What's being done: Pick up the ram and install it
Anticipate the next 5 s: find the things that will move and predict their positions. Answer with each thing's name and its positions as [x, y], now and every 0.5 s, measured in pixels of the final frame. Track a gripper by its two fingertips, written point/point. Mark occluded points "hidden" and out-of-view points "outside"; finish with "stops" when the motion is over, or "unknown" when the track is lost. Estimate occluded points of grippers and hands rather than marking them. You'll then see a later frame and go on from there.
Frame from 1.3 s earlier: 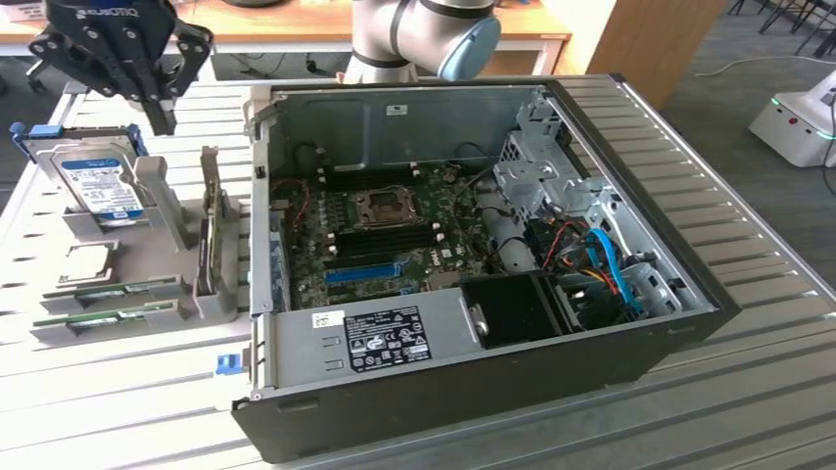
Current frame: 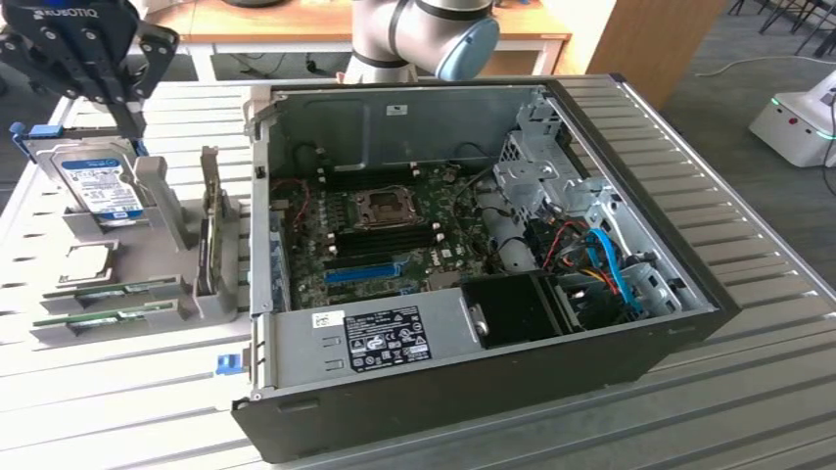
black robot gripper: [127, 138]/[137, 138] [118, 139]/[128, 139] [109, 139]/[119, 139] [100, 139]/[110, 139] [90, 140]/[100, 140] [78, 140]/[89, 140] [67, 141]/[78, 141] [57, 141]/[67, 141] [48, 142]/[58, 142] stops

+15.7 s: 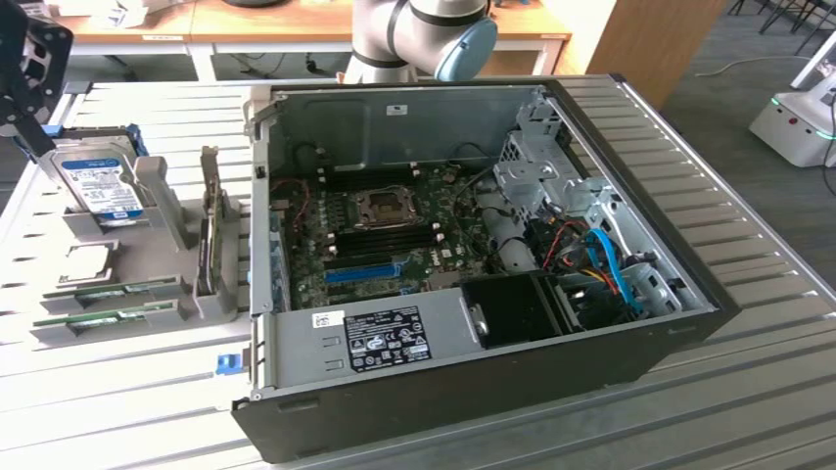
black robot gripper: [39, 155]/[47, 150] [39, 154]/[46, 149] [39, 154]/[45, 148] [38, 153]/[44, 148] [36, 153]/[43, 147] [34, 153]/[41, 146] [32, 153]/[38, 146] [29, 153]/[35, 146] stops

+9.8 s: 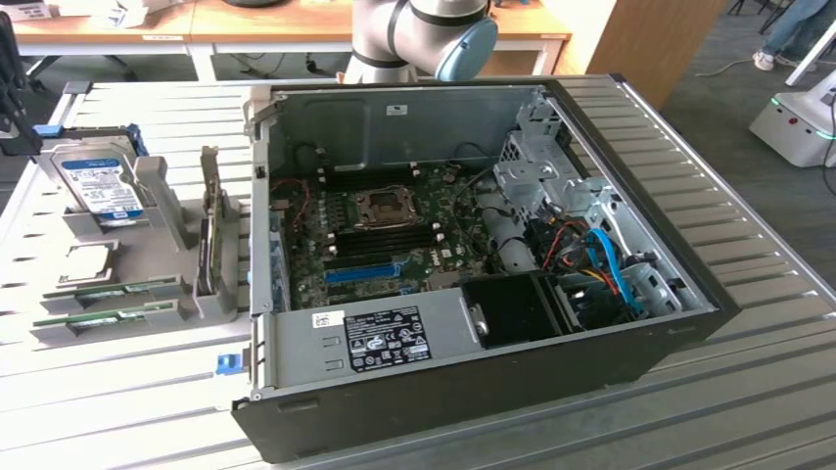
black robot gripper: [21, 155]/[23, 149] [21, 156]/[23, 150] [20, 158]/[23, 152] [20, 161]/[22, 154] [19, 163]/[21, 156] [20, 166]/[22, 160] [27, 175]/[30, 168] [33, 182]/[36, 176] [39, 190]/[41, 183] [44, 197]/[46, 191] [48, 204]/[51, 197]

